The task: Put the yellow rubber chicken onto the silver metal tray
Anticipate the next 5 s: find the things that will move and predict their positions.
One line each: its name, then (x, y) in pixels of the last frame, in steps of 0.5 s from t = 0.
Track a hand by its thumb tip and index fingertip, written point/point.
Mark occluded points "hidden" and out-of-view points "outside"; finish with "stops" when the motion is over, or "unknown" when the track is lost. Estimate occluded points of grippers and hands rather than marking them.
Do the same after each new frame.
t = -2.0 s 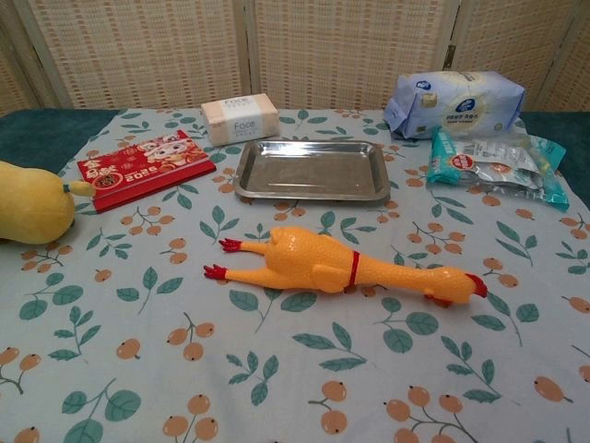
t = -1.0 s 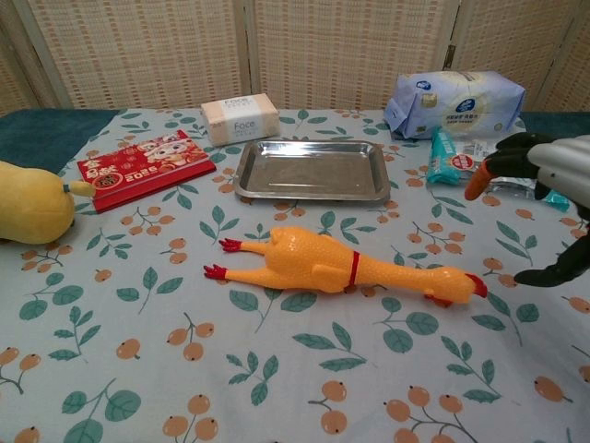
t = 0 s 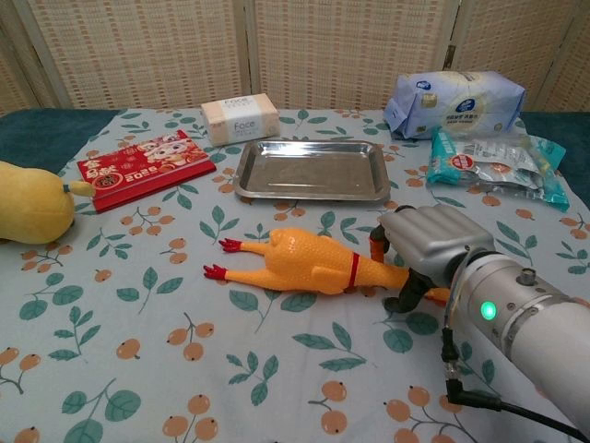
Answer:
yellow rubber chicken: (339, 269) (328, 269) (304, 236) (266, 208) (236, 198) (226, 177) (223, 173) (226, 166) (230, 164) stops
left robot hand: outside outside outside (26, 211)/(62, 107) (126, 207)/(176, 112) (161, 204)/(202, 122) (168, 198)/(199, 131) (174, 187)/(201, 128) (178, 184)/(203, 126) (175, 193)/(212, 113) (183, 193)/(223, 109)
right robot hand: (385, 304)/(378, 261) (373, 291)/(373, 261) (353, 251)/(352, 218) (316, 222)/(315, 189) (287, 219)/(291, 186) (276, 203)/(284, 170) (273, 195)/(282, 163) (276, 192)/(286, 160) stops

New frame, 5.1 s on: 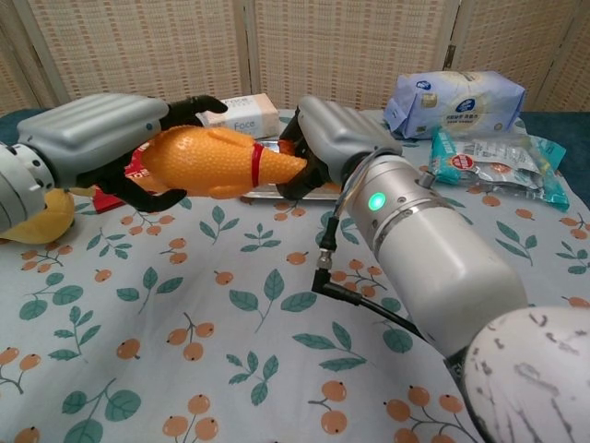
yellow rubber chicken: (231, 165) (232, 161) (233, 155) (237, 158) (241, 167) (264, 160) (315, 126) (338, 121) (312, 145) (320, 156) (327, 155)
left robot hand: (185, 192)/(226, 109) (189, 181)/(212, 124) (188, 174)/(211, 117) (189, 179)/(216, 114) (188, 192)/(223, 111) (162, 183)/(203, 90) (73, 155)/(100, 57) (57, 183)/(88, 88) (72, 194)/(103, 107) (72, 194)/(101, 109) (63, 184)/(92, 91)
right robot hand: (279, 189)/(288, 155) (276, 187)/(286, 153) (275, 186)/(286, 153) (281, 188)/(291, 158) (286, 191)/(296, 162) (303, 193)/(313, 163) (351, 157)/(359, 129) (370, 145)/(372, 118) (339, 165)/(344, 139) (342, 174)/(335, 105) (343, 169)/(336, 93)

